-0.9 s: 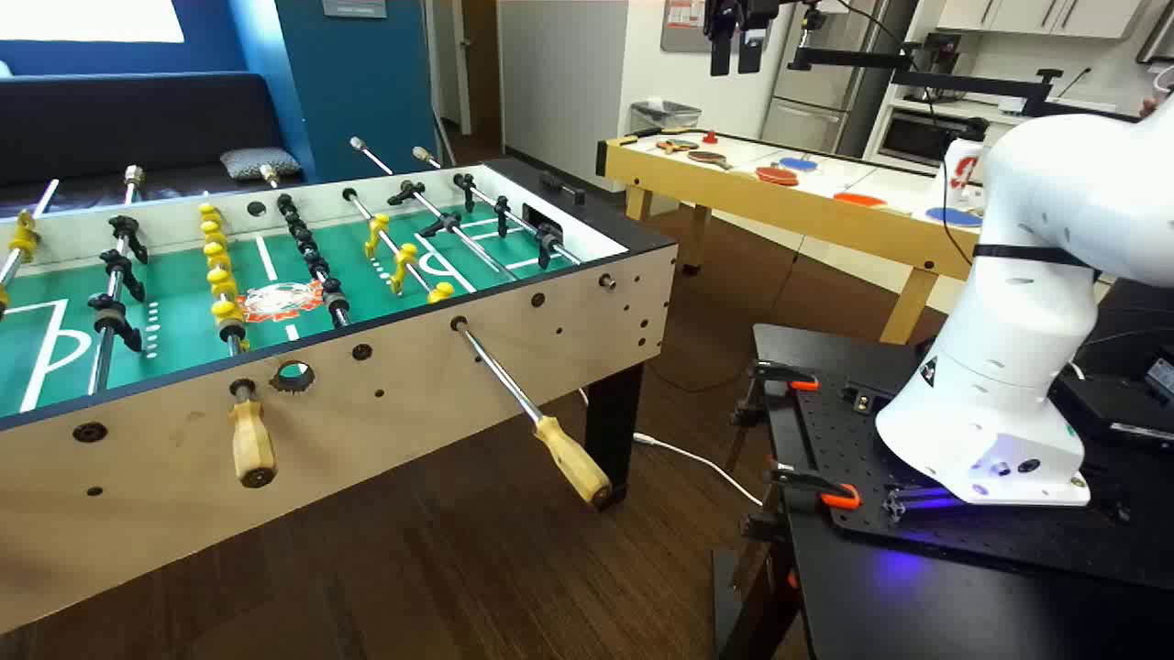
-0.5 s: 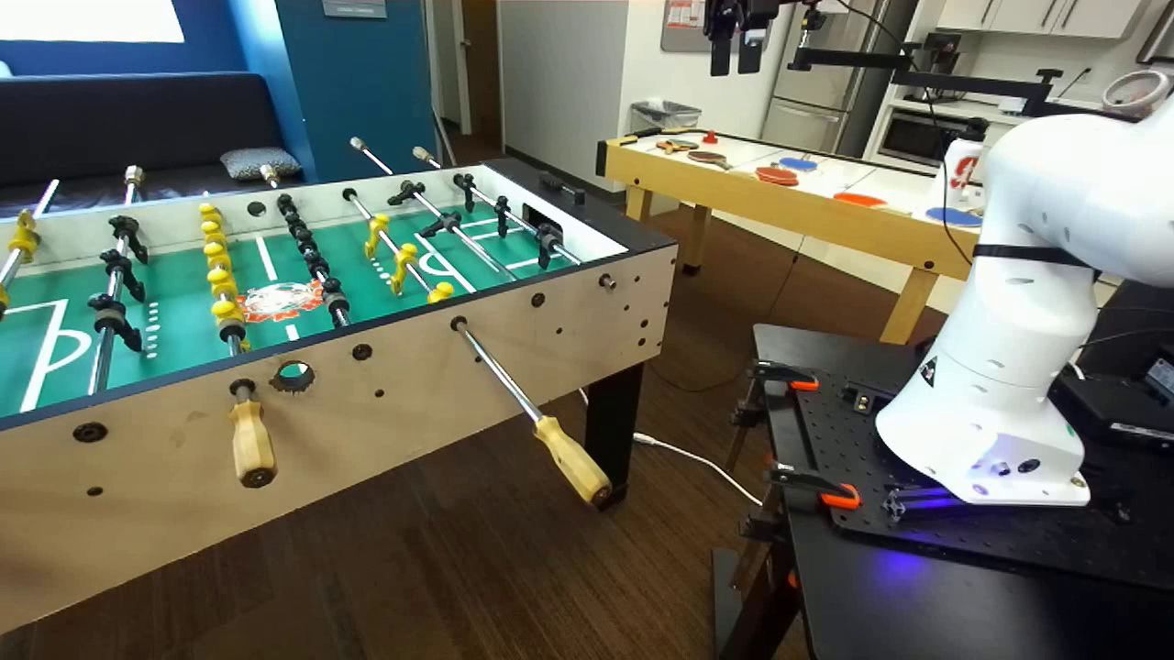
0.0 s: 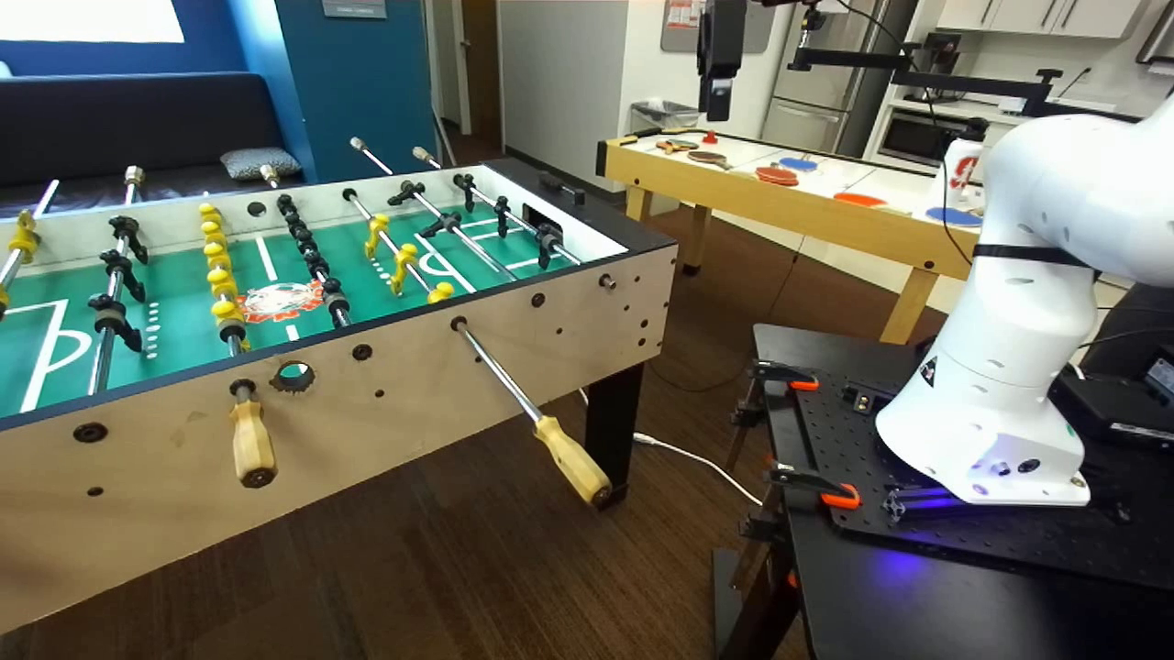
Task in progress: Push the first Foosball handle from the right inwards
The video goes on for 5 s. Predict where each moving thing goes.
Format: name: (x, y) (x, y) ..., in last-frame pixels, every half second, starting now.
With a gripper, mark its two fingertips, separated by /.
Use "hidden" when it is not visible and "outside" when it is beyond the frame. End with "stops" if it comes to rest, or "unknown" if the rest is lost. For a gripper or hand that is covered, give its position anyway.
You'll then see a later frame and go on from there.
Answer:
gripper: (705, 112)/(714, 120) (691, 221)/(674, 244) (685, 278)/(656, 308) (680, 289)/(646, 316) (647, 348)/(600, 370) (635, 399)/(582, 422) (631, 427)/(576, 452) (620, 434)/(563, 459) (609, 453)/(551, 481) (601, 462)/(543, 493) (591, 472)/(557, 490)

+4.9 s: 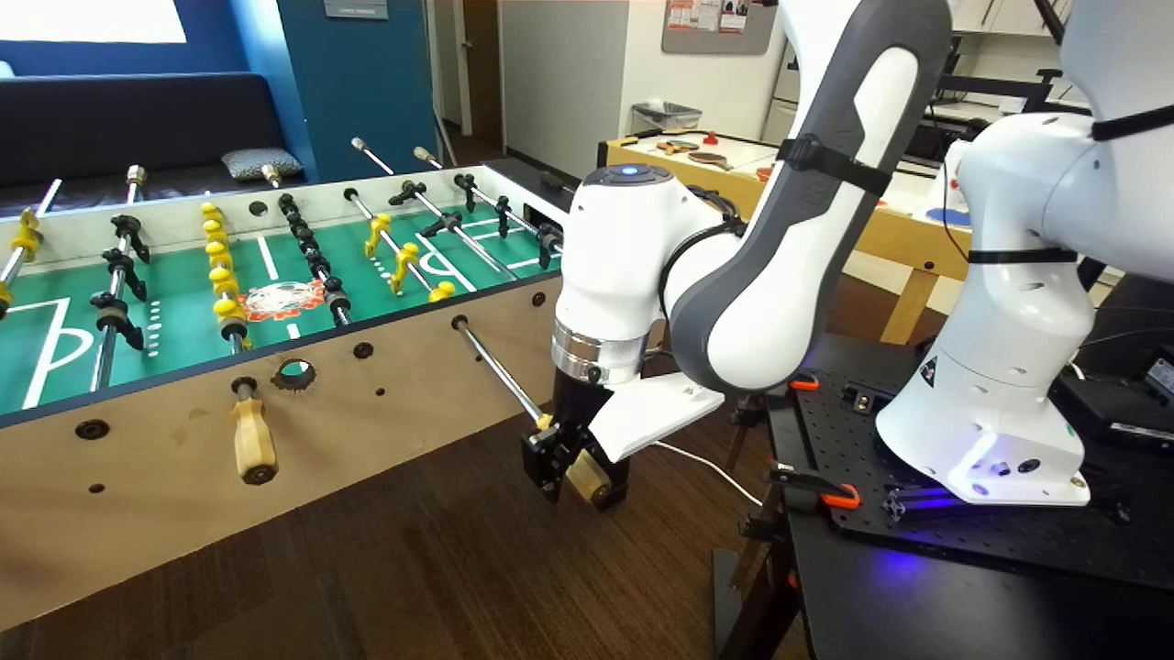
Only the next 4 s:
wooden foosball handle: (572, 460) (572, 457) (550, 431) (527, 404) (514, 388) (500, 372) (488, 358) stops
gripper: (592, 470)/(549, 493) (589, 473)/(565, 485) (576, 455)/(552, 466) (547, 420)/(524, 429) (517, 385)/(495, 392) (507, 373)/(485, 379) (504, 345)/(466, 354) (523, 299)/(468, 307) (580, 251)/(527, 258)

